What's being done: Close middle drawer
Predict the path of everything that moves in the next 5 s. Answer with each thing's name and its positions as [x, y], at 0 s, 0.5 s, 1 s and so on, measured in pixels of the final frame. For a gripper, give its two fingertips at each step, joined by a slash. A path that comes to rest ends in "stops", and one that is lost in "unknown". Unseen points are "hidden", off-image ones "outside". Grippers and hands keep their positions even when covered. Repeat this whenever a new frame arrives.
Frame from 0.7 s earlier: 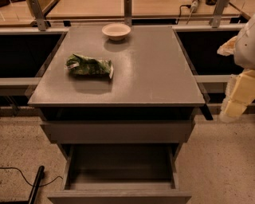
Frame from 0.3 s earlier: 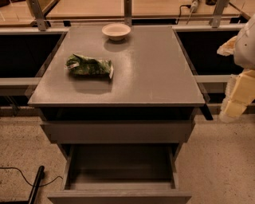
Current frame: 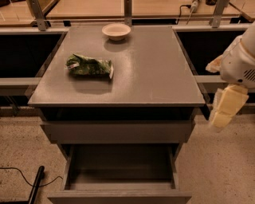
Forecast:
robot gripper: [206, 69]/[213, 129] [193, 86]/[200, 149] [180, 103]/[188, 168] [162, 122]/[167, 189] [150, 133]/[153, 198] [147, 141]/[149, 200] [144, 161]/[145, 201] [142, 180]/[140, 202] [140, 189]/[138, 200] [140, 192]/[139, 198] [139, 195]/[138, 201]

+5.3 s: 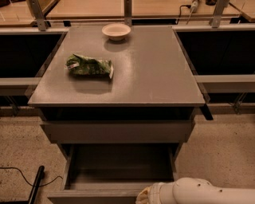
grey middle drawer: [120, 176] [120, 176] [120, 174] [120, 170] [120, 169] [120, 165] [120, 160] [120, 159] [120, 156] [120, 151] [120, 150]
robot gripper: [137, 198]/[137, 202] [132, 200]/[131, 202] [129, 199]/[128, 202] [127, 195]/[127, 199] [126, 192]/[125, 197] [125, 184]/[125, 189] [127, 176]/[126, 180] [126, 174]/[126, 178] [126, 168]/[125, 172] [130, 161]/[129, 164] [131, 158]/[131, 162]

